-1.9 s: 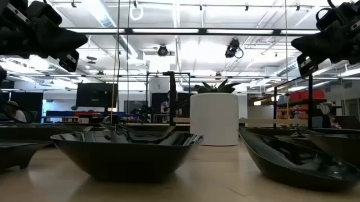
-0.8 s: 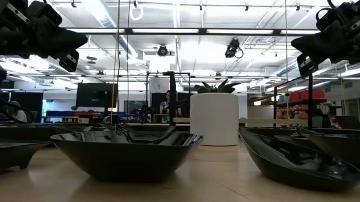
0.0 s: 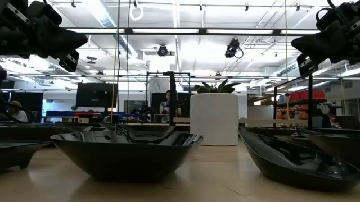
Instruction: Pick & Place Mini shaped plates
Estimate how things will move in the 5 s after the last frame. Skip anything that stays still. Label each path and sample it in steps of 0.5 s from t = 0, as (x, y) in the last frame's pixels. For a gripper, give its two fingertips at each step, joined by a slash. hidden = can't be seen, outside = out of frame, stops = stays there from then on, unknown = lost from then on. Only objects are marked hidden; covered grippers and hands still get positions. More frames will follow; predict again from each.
small black plate: (145, 132) (145, 132) (145, 132) (145, 132) (145, 132) (145, 132) (146, 132) (152, 125) (170, 97) (195, 56) (196, 56)
robot's left gripper: (87, 41)/(85, 39) (94, 23)/(92, 20) (104, 55)/(104, 55) (141, 82)/(142, 81) (148, 114)/(154, 108) (144, 121)/(148, 118) (146, 131)/(149, 129) (151, 128)/(151, 128) (171, 87)/(171, 87) (186, 57)/(186, 57) (186, 57)/(187, 57)
robot's right gripper: (293, 44)/(292, 45) (293, 44)/(292, 45) (293, 44)/(292, 45) (293, 44)/(292, 45) (292, 43)/(291, 44) (292, 37)/(291, 38) (292, 37)/(291, 38) (292, 37)/(291, 38) (292, 18)/(292, 19) outside (224, 22)/(224, 24)

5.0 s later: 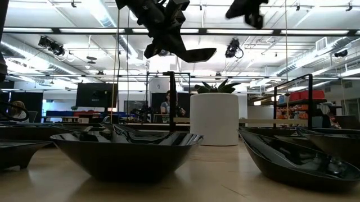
small black plate: (196, 56) (196, 55) (197, 56) (200, 57) (220, 70) (236, 102) (250, 112) (255, 114) (258, 116) stops
robot's left gripper: (186, 57)/(187, 57) (187, 56)/(187, 56) (188, 55)/(188, 55) (192, 52)/(192, 52) (198, 43)/(203, 35) (201, 39)/(205, 30) (200, 40)/(205, 32) (200, 40)/(205, 32) (200, 40)/(205, 32) (194, 46)/(199, 38) (164, 66)/(168, 59)
robot's right gripper: (226, 19)/(226, 21) (207, 43)/(208, 47) (209, 53)/(209, 60) (207, 56)/(207, 56) (233, 73)/(233, 73) (247, 100)/(247, 100) (259, 109)/(259, 109) (263, 111)/(264, 111) (255, 103)/(259, 104) (236, 71)/(238, 74) (297, 86)/(300, 89)

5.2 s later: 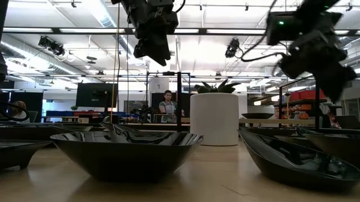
small black plate: (325, 135) (325, 135) (325, 135) (323, 134) (292, 82) (226, 65) (213, 91) hidden hidden hidden hidden
robot's left gripper: (165, 66)/(168, 60) (166, 66)/(170, 60) (168, 65)/(172, 59) (169, 64)/(173, 58) (168, 60)/(172, 53) (153, 28)/(155, 19) (151, 30)/(156, 24) (150, 32)/(156, 27) (152, 30)/(158, 25) (151, 26)/(157, 20) (147, 28)/(150, 22)
robot's right gripper: (330, 99)/(338, 103) (308, 125)/(318, 131) (311, 136)/(317, 140) (316, 137)/(316, 138) (286, 83)/(286, 83) (225, 71)/(225, 71) (208, 104)/(209, 104) (204, 111)/(204, 111) (204, 111)/(206, 112) (204, 87)/(209, 91) (231, 54)/(233, 58)

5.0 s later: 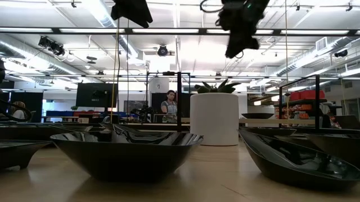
small black plate: hidden hidden hidden hidden hidden hidden hidden hidden (231, 102) (231, 109) (232, 115)
robot's left gripper: (147, 28)/(150, 22) (142, 26)/(143, 20) (138, 25)/(139, 18) (139, 25)/(140, 19) (139, 26)/(141, 20) (139, 26)/(141, 20) (141, 25)/(142, 19) (144, 23)/(146, 17) (151, 23)/(155, 18) (157, 26)/(162, 21) (157, 26)/(162, 22)
robot's right gripper: (231, 54)/(233, 58) (339, 73)/(345, 82) outside outside/(346, 120) outside/(359, 139) outside/(359, 144) outside (292, 70)/(292, 70) (239, 93)/(239, 93) (239, 109)/(239, 109) (242, 111)/(241, 108)

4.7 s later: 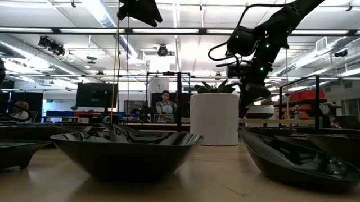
small black plate: (268, 134) (268, 134) (268, 134) (268, 134) (268, 134) (268, 126) (265, 93) (261, 98) (257, 102) (258, 107) (258, 112)
robot's left gripper: (157, 26)/(162, 22) (158, 26)/(162, 21) (155, 27)/(157, 22) (139, 33)/(141, 28) (140, 30)/(142, 25) (144, 28)/(146, 22) (146, 27)/(147, 21) (155, 24)/(157, 18) (156, 30)/(160, 25) stops
robot's right gripper: (240, 110)/(239, 109) (248, 104)/(248, 102) (271, 79)/(277, 83) (292, 101)/(307, 107) (283, 129)/(296, 135) (287, 131)/(287, 132) (273, 68)/(273, 68) (256, 72)/(256, 72) (264, 96)/(264, 96) (261, 101)/(261, 101) (261, 103)/(262, 102)

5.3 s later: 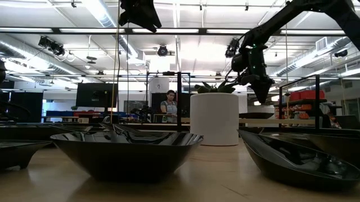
small black plate: hidden hidden hidden hidden hidden hidden hidden (237, 52) (202, 86) hidden hidden
robot's left gripper: (156, 32)/(161, 27) (157, 31)/(162, 26) (153, 34)/(157, 29) (148, 35)/(151, 31) (146, 25)/(147, 19) (144, 21)/(146, 14) (145, 21)/(146, 15) (152, 23)/(154, 17) (151, 36)/(155, 33) (151, 40)/(156, 37) (152, 41)/(157, 38)
robot's right gripper: (261, 102)/(263, 102) (231, 89)/(232, 90) (237, 84)/(237, 85) (357, 76)/(358, 79) outside outside (338, 98)/(338, 98) (223, 53)/(223, 53) (201, 85)/(201, 85) (200, 96)/(200, 96) (199, 100)/(200, 101)

